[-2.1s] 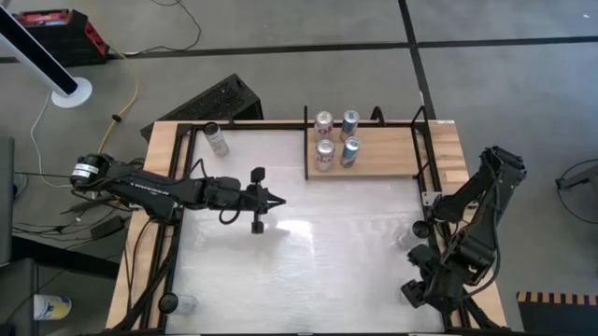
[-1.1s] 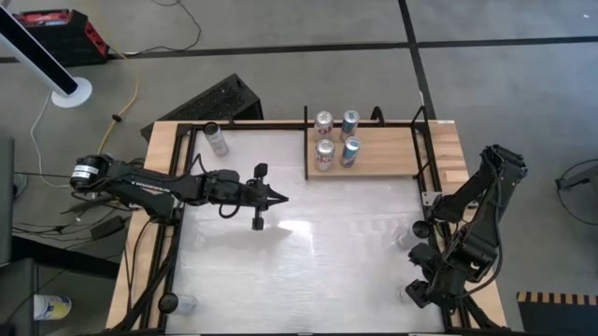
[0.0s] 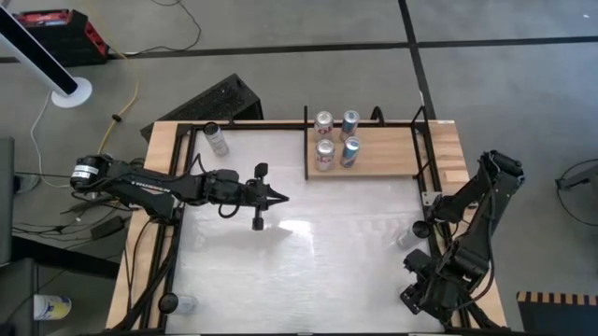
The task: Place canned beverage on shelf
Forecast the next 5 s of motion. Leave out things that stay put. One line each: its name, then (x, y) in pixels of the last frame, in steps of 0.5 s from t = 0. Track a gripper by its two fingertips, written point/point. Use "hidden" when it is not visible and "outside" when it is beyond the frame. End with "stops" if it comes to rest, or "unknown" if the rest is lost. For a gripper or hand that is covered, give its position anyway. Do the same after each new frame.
white can with black lid: (414, 294) (413, 293) (394, 282) (371, 220) (372, 158) (384, 132) stops
robot's right gripper: (414, 302)/(430, 289) (415, 299)/(430, 288) (399, 287)/(408, 272) (385, 226)/(391, 208) (385, 170)/(391, 154) (389, 136)/(395, 122) (383, 129)/(389, 116) (384, 130)/(390, 117) (383, 131)/(389, 119) (383, 131)/(390, 118) (383, 126)/(390, 111)

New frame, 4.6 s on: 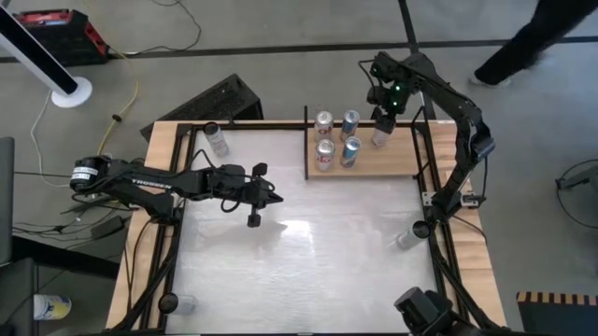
robot's left gripper: (284, 199)/(284, 199) (284, 199)/(284, 199) (284, 199)/(284, 199) (285, 200)/(285, 200) (284, 203)/(284, 203) (284, 204)/(284, 204) (284, 204)/(284, 204) (285, 209)/(285, 209) stops
robot's right gripper: (383, 131)/(390, 117) (382, 122)/(390, 108) (389, 138)/(396, 125) (400, 135)/(400, 135) (397, 130)/(397, 130) (395, 132)/(395, 131) (387, 123)/(387, 123) (386, 136)/(386, 136) (406, 203)/(406, 203) (423, 225)/(423, 224) (421, 232)/(421, 230)

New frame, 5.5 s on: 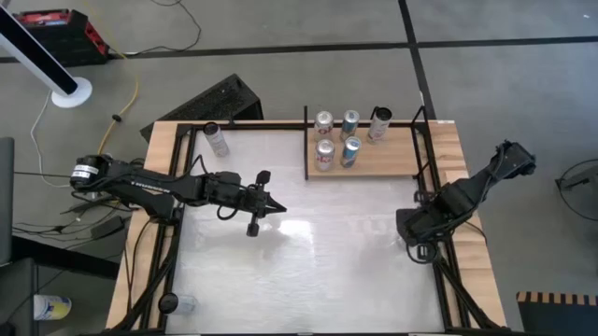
robot's right gripper: (419, 238)/(419, 228) (423, 245)/(421, 228) (423, 244)/(420, 227) (424, 235)/(418, 217) (432, 231)/(429, 215) (437, 239)/(443, 226) (449, 244)/(453, 238) (439, 244)/(440, 243) (435, 241)/(435, 241) (422, 244)/(422, 244) (404, 249)/(404, 249)

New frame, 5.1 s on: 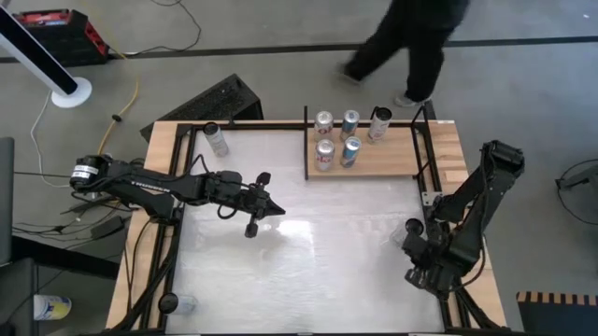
white can with black lid: (407, 232) (404, 218) (399, 207) (387, 203) (373, 201) (365, 199) (365, 199) (365, 199) (359, 205) (349, 208) (340, 207)
robot's left gripper: (286, 212)/(286, 212) (285, 213)/(285, 213) (285, 212)/(285, 212) (285, 213)/(285, 213) (286, 212)/(286, 212) (297, 229)/(297, 229) (305, 236)/(305, 236) (306, 235)/(306, 235) (306, 235)/(306, 235) (309, 228)/(309, 228) (319, 226)/(319, 226)
robot's right gripper: (411, 256)/(411, 256) (412, 236)/(412, 236) (404, 243)/(404, 243) (391, 216)/(391, 216) (362, 225)/(362, 225) (366, 198)/(366, 198) (348, 228)/(348, 228) (362, 204)/(362, 204) (346, 233)/(346, 232) (366, 211)/(366, 210) (361, 204)/(361, 204)

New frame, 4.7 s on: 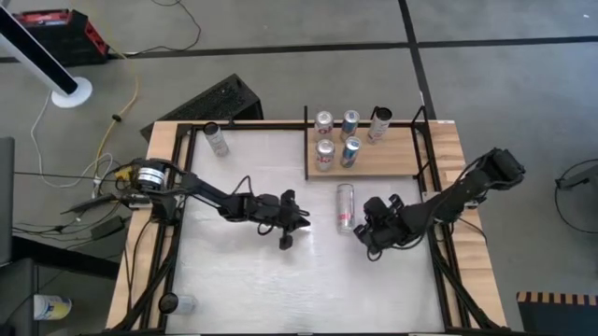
white can with black lid: (346, 207) (336, 207) (332, 207) (332, 207) (335, 207) (336, 207) (332, 207) (333, 207) (331, 207) stops
robot's left gripper: (310, 224)/(310, 224) (320, 226)/(320, 226) (318, 226)/(318, 226) (316, 221)/(316, 221) (317, 200)/(317, 200) (325, 202)/(325, 202) (323, 206)/(323, 206) (323, 207)/(323, 207) (321, 209)/(321, 209) (321, 207)/(321, 207) (319, 200)/(319, 200)
robot's right gripper: (364, 209)/(365, 209) (356, 204)/(357, 204) (347, 206)/(347, 206) (347, 208)/(347, 208) (347, 195)/(348, 195) (345, 197)/(345, 197) (341, 206)/(341, 206) (343, 200)/(343, 200) (332, 202)/(332, 202) stops

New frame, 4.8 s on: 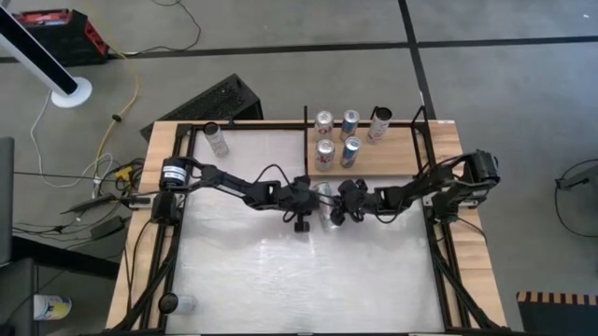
robot's left gripper: (320, 204)/(320, 204) (319, 199)/(319, 199) (319, 198)/(319, 198) (319, 197)/(319, 197) (305, 197)/(305, 198) (310, 208)/(308, 219) (322, 186)/(320, 210) (337, 187)/(335, 212) (339, 198)/(336, 221) (337, 200)/(336, 214) (334, 190)/(339, 203)
robot's right gripper: (330, 200)/(330, 200) (328, 193)/(328, 193) (328, 192)/(328, 192) (328, 194)/(329, 193) (346, 201)/(346, 201) (350, 222)/(350, 221) stops

